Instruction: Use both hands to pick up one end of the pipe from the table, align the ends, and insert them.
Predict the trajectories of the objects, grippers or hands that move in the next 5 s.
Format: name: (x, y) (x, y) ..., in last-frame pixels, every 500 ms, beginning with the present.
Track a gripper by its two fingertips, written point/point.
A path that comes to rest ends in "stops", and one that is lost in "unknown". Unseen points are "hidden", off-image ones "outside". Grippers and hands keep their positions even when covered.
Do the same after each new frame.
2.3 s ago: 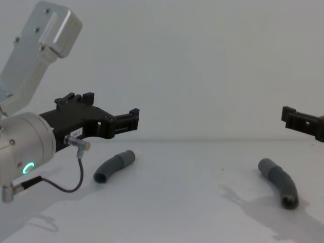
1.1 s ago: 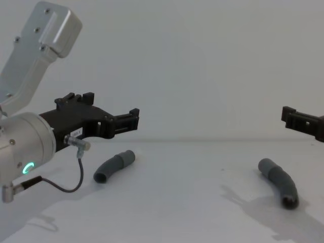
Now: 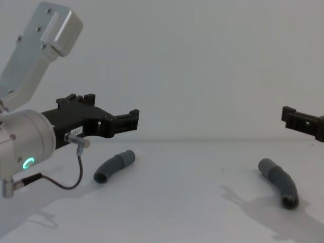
robot's left gripper: (94, 98)/(135, 114) (97, 101)/(134, 114) (101, 111)/(137, 121) (91, 118)/(126, 127) (84, 127)/(119, 135) (84, 140)/(119, 149) (91, 145)/(123, 154) (100, 150)/(131, 161) (99, 154)/(129, 165) (100, 157)/(129, 168) (105, 159)/(126, 167)

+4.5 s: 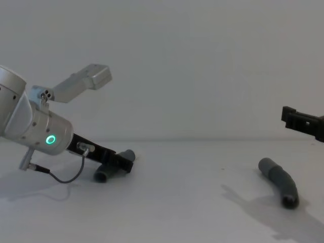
gray corrugated pipe with white connector: (116, 163) (115, 164) (112, 163) (110, 163) (110, 163) (110, 163) (110, 149) (118, 113) (131, 96) (136, 96) (139, 98)
robot's left gripper: (100, 157)/(129, 168) (105, 159)/(126, 167) (107, 160)/(122, 166) (109, 161)/(120, 165) (109, 161)/(119, 165) (109, 161)/(119, 165) (110, 148)/(120, 151) (119, 111)/(129, 114) (133, 93)/(142, 96) (144, 91)/(150, 96) (146, 95)/(149, 104)
robot's right gripper: (284, 111)/outside (284, 111)/outside (284, 111)/outside (284, 111)/outside (284, 111)/outside (284, 111)/outside (284, 111)/outside (284, 111)/outside (280, 129)/outside (278, 157)/(320, 149) (267, 160)/(306, 153)

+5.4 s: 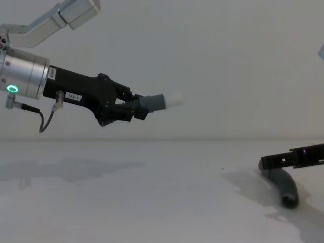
gray corrugated pipe with white connector: (140, 105) (143, 109) (145, 111) stops
gray corrugated pipe with gray socket: (281, 181) (281, 181) (281, 181) (281, 181) (281, 181) (280, 181) (281, 181) (278, 175) (274, 168) (270, 149) (270, 129)
robot's left gripper: (144, 102)/(146, 112) (147, 107)/(148, 118) (150, 107)/(150, 119) (152, 107)/(152, 119) stops
robot's right gripper: (264, 162)/(302, 154) (264, 169)/(302, 160) (258, 173)/(295, 163) (258, 178)/(294, 167) (258, 182)/(292, 170) (263, 181)/(284, 174) (270, 179)/(279, 176) (270, 179)/(279, 176) (262, 168)/(271, 164) (256, 148)/(263, 142) (254, 131)/(258, 123)

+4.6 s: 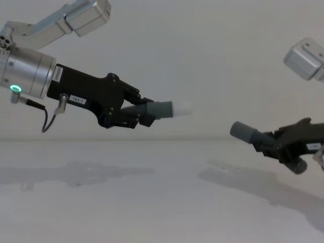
gray corrugated pipe with gray socket: (269, 144) (270, 126) (266, 122) (261, 119) (255, 114) (249, 110) (242, 106) (236, 103) (233, 103) (229, 104) (226, 102)
robot's right gripper: (255, 144)/(262, 138) (254, 129)/(258, 120) (252, 128)/(253, 117) (246, 126)/(246, 114) (241, 121)/(240, 109) (234, 118)/(233, 106) (228, 113)/(227, 102) (222, 110)/(221, 99) (217, 112)/(216, 101) (214, 111)/(214, 100) (210, 108)/(210, 97)

